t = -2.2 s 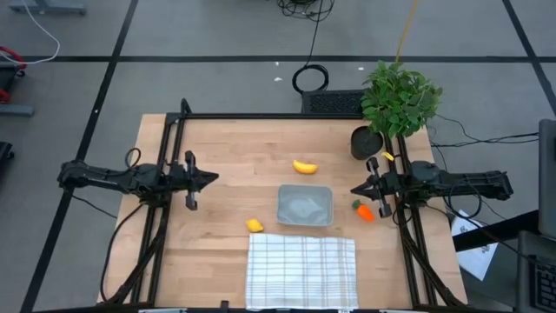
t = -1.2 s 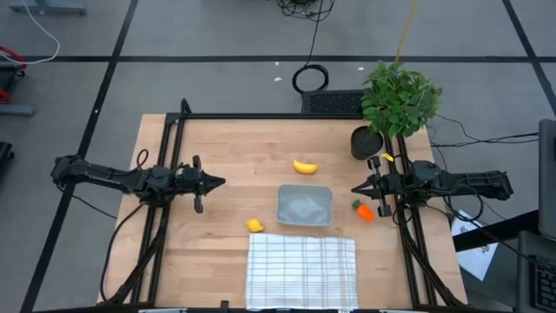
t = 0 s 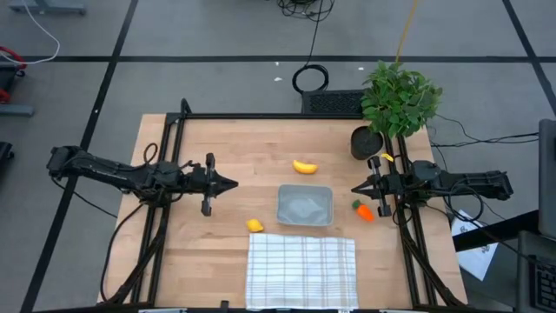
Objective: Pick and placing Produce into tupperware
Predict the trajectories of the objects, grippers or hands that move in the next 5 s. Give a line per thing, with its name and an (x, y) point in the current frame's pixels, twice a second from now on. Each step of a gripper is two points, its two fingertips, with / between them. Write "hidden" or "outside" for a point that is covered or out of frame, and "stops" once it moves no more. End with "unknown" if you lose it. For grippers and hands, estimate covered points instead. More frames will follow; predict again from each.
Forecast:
robot's left gripper: (239, 183)/(239, 185) (251, 186)/(250, 188) (262, 191)/(262, 193) (264, 189)/(263, 191) (263, 186)/(262, 188) (265, 196)/(264, 197) (261, 202)/(260, 203) (259, 209)/(258, 210) (256, 210)/(255, 211) (259, 210)/(258, 212) (259, 207)/(255, 219)

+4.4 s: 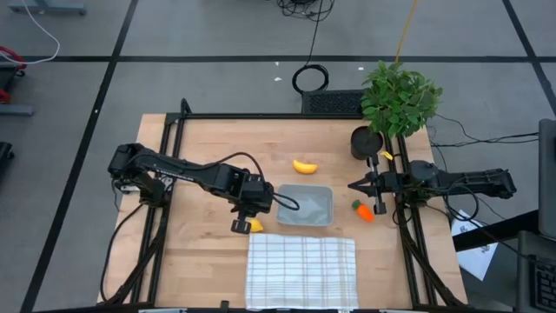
robot's left gripper: (259, 210)/(258, 211) (259, 207)/(256, 217) (260, 207)/(255, 225) (264, 212)/(257, 230) (262, 217)/(254, 234) (263, 218)/(255, 234) (262, 219)/(254, 235) (261, 220)/(253, 235) (260, 223)/(253, 235) (258, 222)/(252, 234) (260, 219)/(254, 229)

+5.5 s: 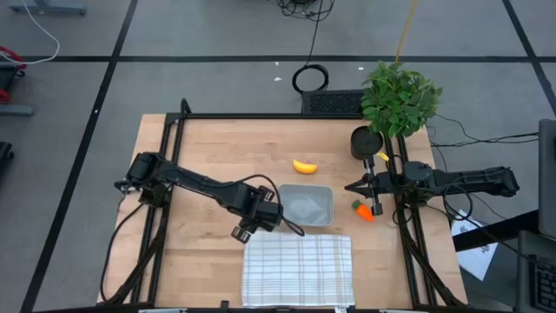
robot's left gripper: (263, 213)/(257, 222) (267, 201)/(260, 212) (275, 199)/(269, 211) (293, 189)/(289, 202) (304, 178)/(301, 192) (309, 187)/(306, 199) (312, 198)/(307, 210) (312, 204)/(305, 215) (310, 205)/(304, 216) stops

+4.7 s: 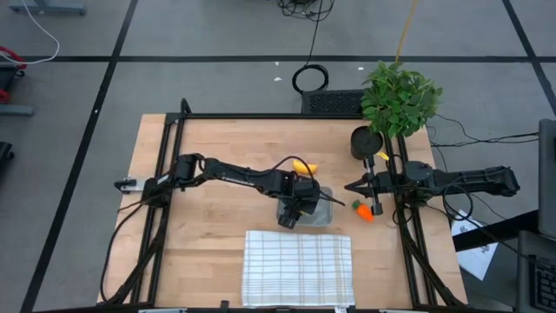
robot's left gripper: (306, 202)/(302, 213) (305, 202)/(301, 213) (304, 202)/(300, 213) (303, 202)/(299, 213) (305, 201)/(301, 213) (304, 201)/(300, 213) (303, 201)/(300, 213) (304, 200)/(299, 214) (306, 198)/(301, 212) (305, 196)/(302, 204) (302, 199)/(302, 200)

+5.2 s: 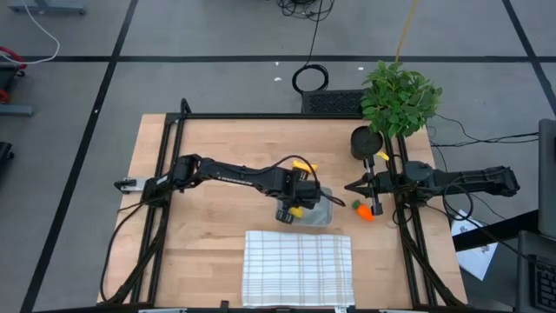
robot's left gripper: (299, 196)/(299, 196) (289, 170)/(289, 170) (268, 153)/(268, 153) (263, 166)/(263, 166) (256, 165)/(256, 165) (240, 161)/(240, 161) stops
robot's right gripper: (345, 187)/(345, 187) (345, 187)/(345, 187) (345, 187)/(345, 187) (345, 186)/(345, 186) (343, 188)/(343, 188) (341, 187)/(341, 187) (338, 181)/(338, 181) (330, 180)/(330, 180) (315, 174)/(315, 174) (304, 169)/(304, 169) (296, 163)/(296, 163)

